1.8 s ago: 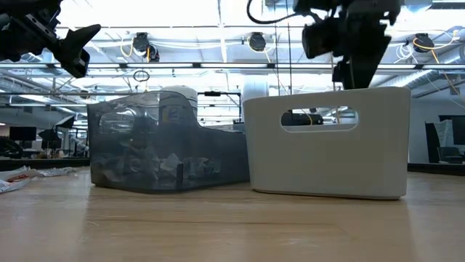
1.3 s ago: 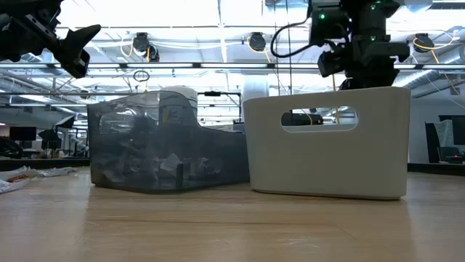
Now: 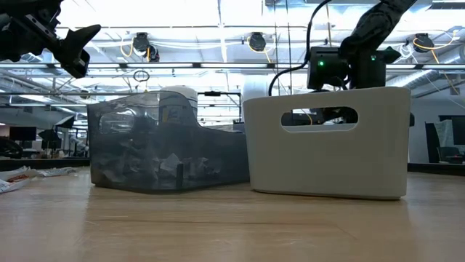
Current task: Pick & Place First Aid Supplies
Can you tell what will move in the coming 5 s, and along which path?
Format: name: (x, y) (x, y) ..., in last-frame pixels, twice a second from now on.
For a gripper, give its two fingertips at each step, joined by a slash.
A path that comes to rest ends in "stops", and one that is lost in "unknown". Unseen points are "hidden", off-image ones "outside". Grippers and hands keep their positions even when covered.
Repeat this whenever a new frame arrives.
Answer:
white gauze packet: hidden hidden hidden (341, 99) (324, 82) (322, 108) (320, 130) hidden hidden hidden hidden
robot's right gripper: (363, 165)/(362, 165) (362, 149)/(362, 149) (354, 121)/(354, 121) (340, 99)/(340, 99) (320, 89)/(320, 89) (316, 122)/(316, 122) (305, 133)/(321, 135) (304, 112)/(331, 114) (306, 102)/(326, 103) (303, 104)/(320, 104) (311, 125)/(327, 124)

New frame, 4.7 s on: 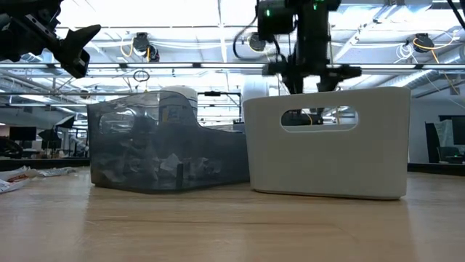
robot's right gripper: (304, 110)/(321, 110) (311, 135)/(328, 134) (317, 156)/(334, 156) (323, 165)/(332, 165) (328, 168)/(328, 168) (321, 149)/(322, 149) (328, 153)/(334, 153) (338, 162)/(333, 160) (341, 170)/(339, 169) (362, 151)/(362, 151) (355, 119)/(355, 119)

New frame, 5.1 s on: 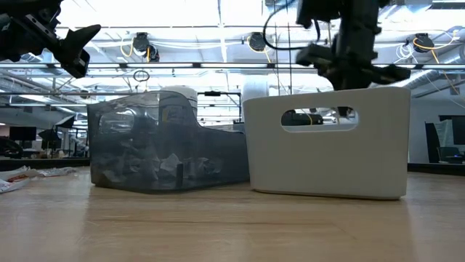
flat bandage packet: (336, 109) (316, 104) (308, 122) hidden hidden hidden hidden hidden hidden hidden hidden
robot's right gripper: (348, 114)/(348, 114) (330, 103)/(330, 103) (316, 127)/(320, 128) (298, 102)/(327, 115) (301, 66)/(296, 84) (325, 86)/(318, 90) (339, 103)/(338, 103) (348, 104)/(348, 105) (349, 91)/(353, 93) (350, 87)/(354, 89) (349, 79)/(352, 81)

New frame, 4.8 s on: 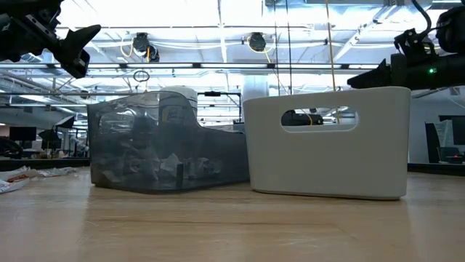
robot's left gripper: (98, 25)/outside (98, 25)/outside (103, 55)/(80, 24) (110, 53)/(102, 20) (111, 59)/(126, 29) (72, 97)/(98, 89) (47, 117)/(75, 118) (59, 146)/(86, 149) (59, 168)/(87, 171) (69, 175)/(93, 178) (78, 177)/(80, 177)

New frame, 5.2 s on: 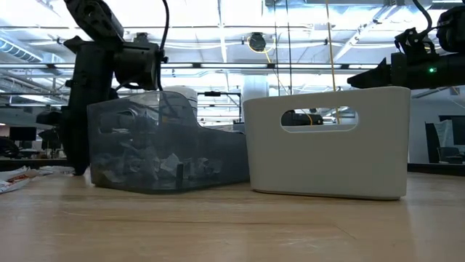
crinkled white wrapper: (64, 170) (103, 127) (140, 106) (173, 118) (195, 130) hidden hidden hidden hidden hidden hidden
robot's left gripper: (78, 176)/(79, 177) (93, 145)/(93, 145) (153, 92)/(153, 92) (190, 107)/(190, 107) (208, 137)/(208, 137) (205, 139)/(213, 138) (193, 111)/(212, 105) (141, 112)/(163, 107) (56, 127)/(88, 128) (21, 145)/(59, 147) (18, 174)/(58, 175)

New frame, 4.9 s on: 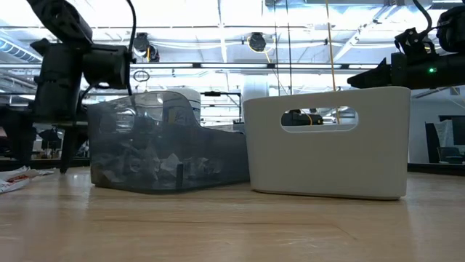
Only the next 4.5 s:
small white wrapper: (43, 172) (39, 172) (82, 143) (95, 106) hidden hidden hidden hidden hidden hidden
robot's left gripper: (21, 172)/(61, 173) (41, 176)/(52, 176) (80, 148)/(80, 148) (92, 101)/(92, 101) (148, 109)/(148, 109) (198, 119)/(198, 119) (202, 131)/(206, 131) (195, 132)/(215, 129) (191, 114)/(213, 110) (145, 99)/(171, 95)

